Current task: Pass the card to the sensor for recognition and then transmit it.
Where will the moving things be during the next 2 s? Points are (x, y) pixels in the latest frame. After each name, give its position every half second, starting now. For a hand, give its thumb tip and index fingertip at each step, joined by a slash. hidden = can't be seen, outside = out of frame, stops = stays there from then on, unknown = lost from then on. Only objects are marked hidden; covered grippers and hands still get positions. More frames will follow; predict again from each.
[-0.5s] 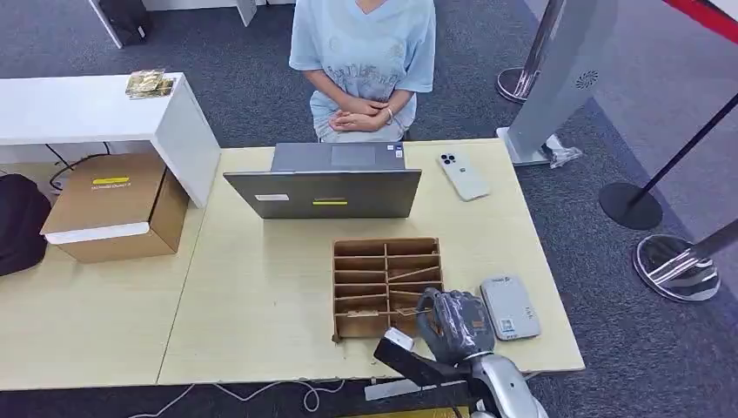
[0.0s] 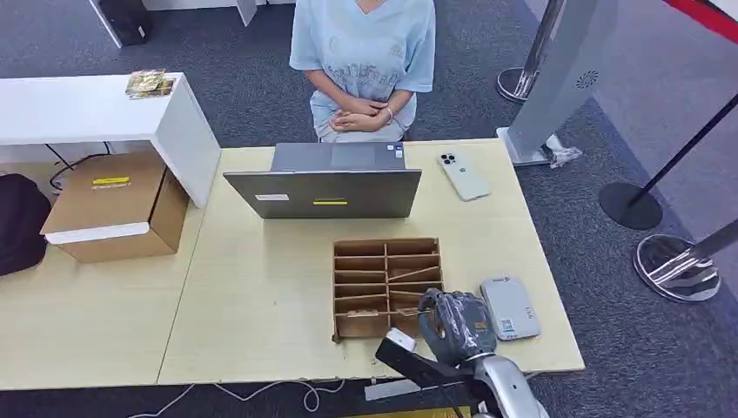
small yellow card: (412, 313) (402, 299) (396, 267) (404, 160) (413, 52)
robot hand: (422, 316)/(421, 307) (420, 307)/(418, 298) (418, 278)/(416, 268) (417, 167)/(415, 158) (416, 57)/(414, 47)
human hand on the right: (343, 113)/(331, 120) (344, 113)/(335, 119) (347, 112)/(339, 118) (357, 111)/(345, 117) (367, 110)/(351, 117)

